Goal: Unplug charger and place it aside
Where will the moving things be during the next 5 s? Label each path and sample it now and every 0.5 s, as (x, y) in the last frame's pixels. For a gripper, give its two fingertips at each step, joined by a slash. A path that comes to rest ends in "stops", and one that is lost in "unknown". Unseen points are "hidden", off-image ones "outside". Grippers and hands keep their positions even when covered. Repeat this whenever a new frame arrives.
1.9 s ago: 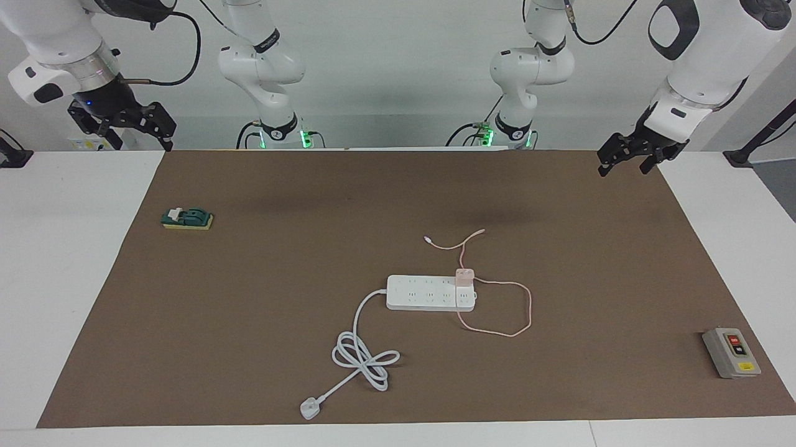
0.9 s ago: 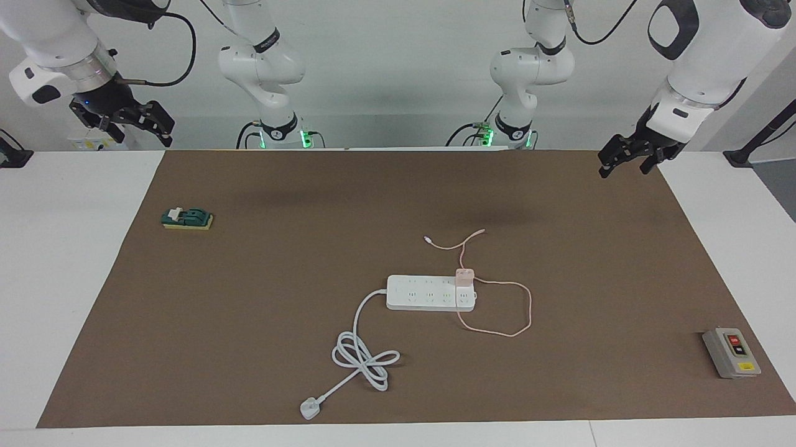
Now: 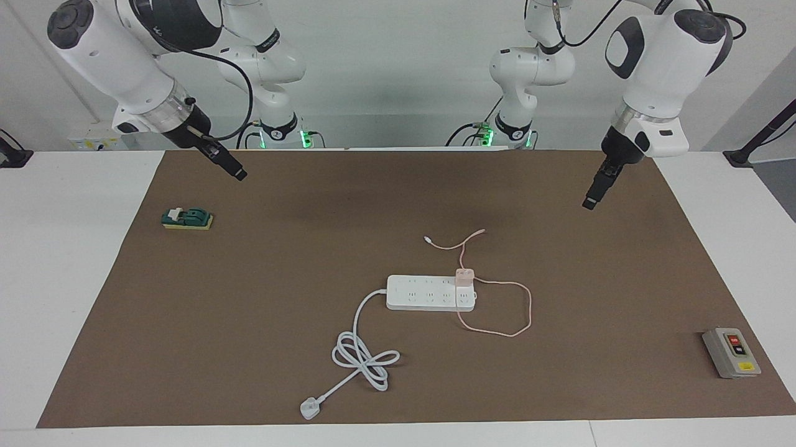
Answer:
robot's left gripper: (590, 206)/(603, 183) (569, 241)/(561, 210) (542, 276)/(529, 243) (491, 280)/(479, 248) (467, 278)/(457, 247) (466, 279)/(459, 248) (466, 283)/(460, 253) (466, 284)/(460, 255) (467, 288)/(461, 260) (467, 286)/(465, 269) (467, 285)/(465, 275)
robot's right gripper: (219, 157)/(242, 176) (265, 177)/(278, 204) (317, 208)/(320, 239) (348, 230)/(345, 264) (369, 241)/(368, 273) (379, 257)/(377, 289) (392, 263)/(392, 294) (399, 276)/(399, 308) (402, 278)/(403, 309) (405, 277)/(407, 307) (397, 278)/(400, 309)

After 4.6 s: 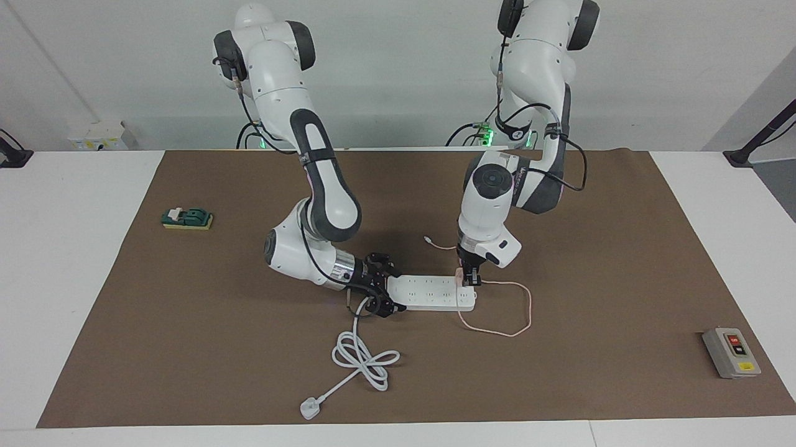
pink charger with cable: (465, 276) (465, 276) (465, 276) (465, 276) (465, 276) (465, 276) (466, 272) (473, 261) (502, 262) (573, 246) (596, 224)
robot's left gripper: (467, 285)/(465, 274) (467, 285)/(465, 275) (467, 285)/(465, 275) (467, 285)/(465, 275) (467, 285)/(466, 275) (467, 285)/(466, 274) (469, 280)/(467, 270) (475, 270)/(476, 259) (508, 267)/(514, 259) (568, 249)/(578, 244) (591, 226)/(603, 224)

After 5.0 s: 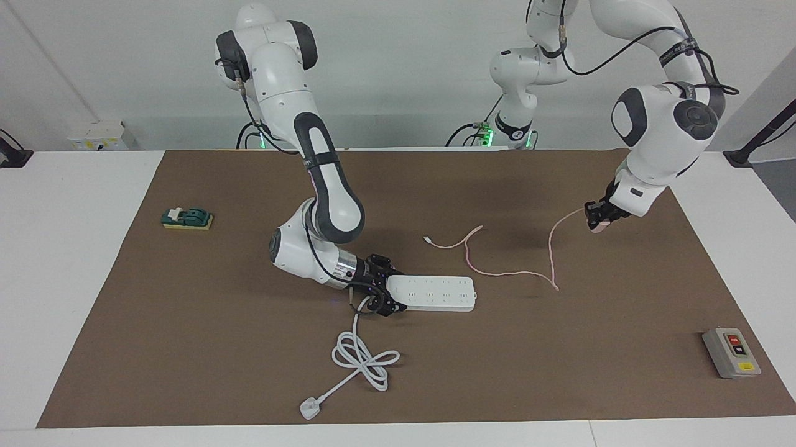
pink charger with cable: (598, 225) (561, 220) (558, 215) (561, 216) (566, 217) stops
robot's left gripper: (593, 226)/(604, 224) (553, 223)/(564, 222) (552, 217)/(562, 217) (553, 218)/(563, 219) (560, 214)/(588, 215) (587, 209)/(616, 210) (619, 187)/(650, 185) (635, 159)/(673, 155) (622, 167)/(662, 165) (609, 168)/(650, 168) (602, 169)/(644, 170)
robot's right gripper: (401, 278)/(404, 307) (405, 274)/(405, 305) (403, 261)/(402, 295) (361, 227)/(366, 258) (304, 210)/(319, 234) (226, 194)/(259, 201) (183, 165)/(225, 165) (153, 144)/(200, 145) stops

